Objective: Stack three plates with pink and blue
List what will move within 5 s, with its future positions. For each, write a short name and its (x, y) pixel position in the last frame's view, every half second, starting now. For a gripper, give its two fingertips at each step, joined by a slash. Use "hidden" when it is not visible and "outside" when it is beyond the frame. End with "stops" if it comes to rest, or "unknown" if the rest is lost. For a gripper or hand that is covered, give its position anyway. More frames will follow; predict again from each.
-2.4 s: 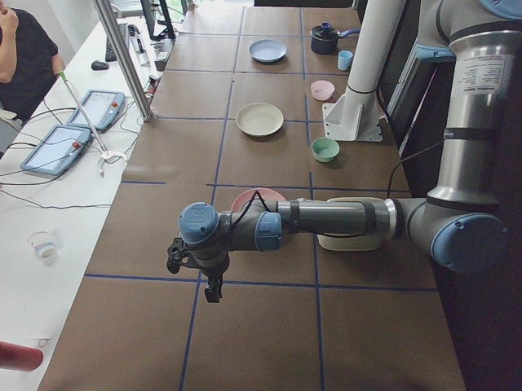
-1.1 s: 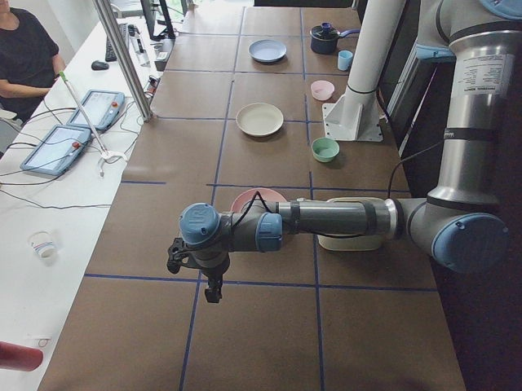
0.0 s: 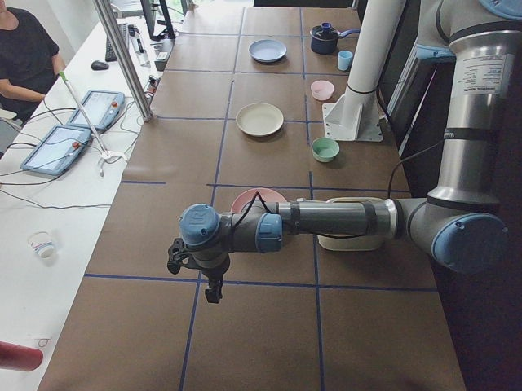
pink plate: (259, 213) (259, 213) (259, 213) (259, 213) (260, 213) (260, 213) (258, 203) (254, 190) (238, 143) (245, 129) (255, 120)
robot's left gripper: (220, 296)/(225, 266) (219, 282)/(225, 254) (234, 256)/(235, 231) (248, 248)/(249, 225) (255, 246)/(257, 224) (258, 242)/(258, 233) (259, 236)/(259, 236) (255, 219)/(255, 218) (238, 169)/(238, 168) (247, 135)/(247, 134) (266, 132)/(266, 131)

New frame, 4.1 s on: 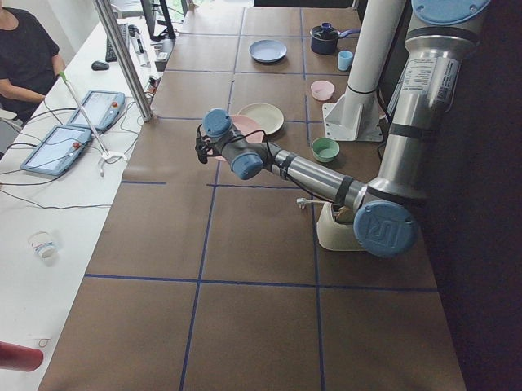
pink plate: (236, 138) (246, 128) (256, 119) stops
robot's left gripper: (238, 163)/(238, 163) (249, 134)/(249, 133) (267, 131)/(267, 131) (270, 128)/(270, 128) (262, 131)/(261, 130) (264, 132)/(261, 117) (267, 125)/(262, 109) (263, 135)/(261, 117) (256, 147)/(256, 129) (249, 154)/(250, 136) (240, 169)/(242, 150)
robot's right gripper: outside outside (257, 1)/outside (255, 8)/(257, 4) (255, 10)/(258, 6) (256, 13)/(259, 9) (258, 24)/(260, 19) (260, 40)/(262, 35) (263, 44)/(265, 39) (265, 45)/(266, 41) (265, 43)/(265, 43)

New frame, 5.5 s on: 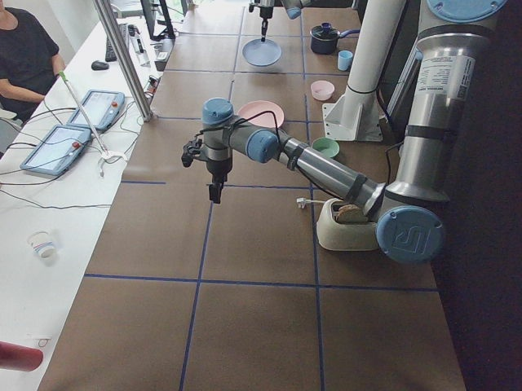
blue plate: (262, 52) (254, 60) (247, 68) (247, 81) (255, 100) (259, 110) (259, 113) stops
robot's left gripper: (218, 202)/(225, 182) (205, 236)/(214, 214) (205, 254)/(216, 230) (209, 263)/(219, 237) (210, 264)/(220, 238) (210, 264)/(220, 238) (210, 264)/(220, 238) (211, 263)/(220, 236) (213, 263)/(222, 237) (214, 274)/(221, 245) (222, 286)/(227, 257)
robot's right gripper: (263, 42)/(263, 42) (252, 43)/(252, 43) (247, 56)/(247, 56) (250, 77)/(250, 77) (259, 93)/(259, 93) (262, 97)/(262, 96) (261, 97)/(261, 96) (256, 92)/(258, 87) (247, 70)/(249, 63) (244, 44)/(243, 36) (248, 22)/(246, 15)

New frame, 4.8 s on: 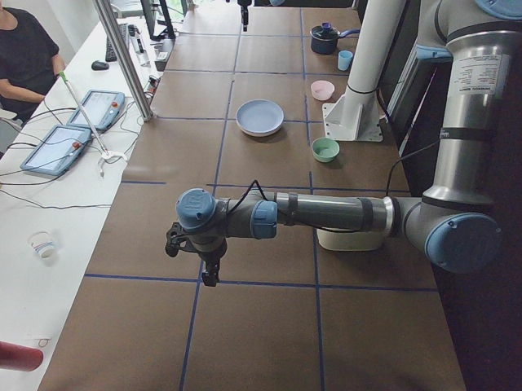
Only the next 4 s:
robot's left gripper: (217, 280)/(223, 251) (224, 287)/(229, 258) (224, 287)/(229, 258) (225, 288)/(230, 258) (226, 289)/(231, 260) (228, 295)/(233, 264) stops
robot's right gripper: (245, 32)/(244, 24) (253, 15)/(251, 8) (262, 3)/outside (266, 3)/outside stops

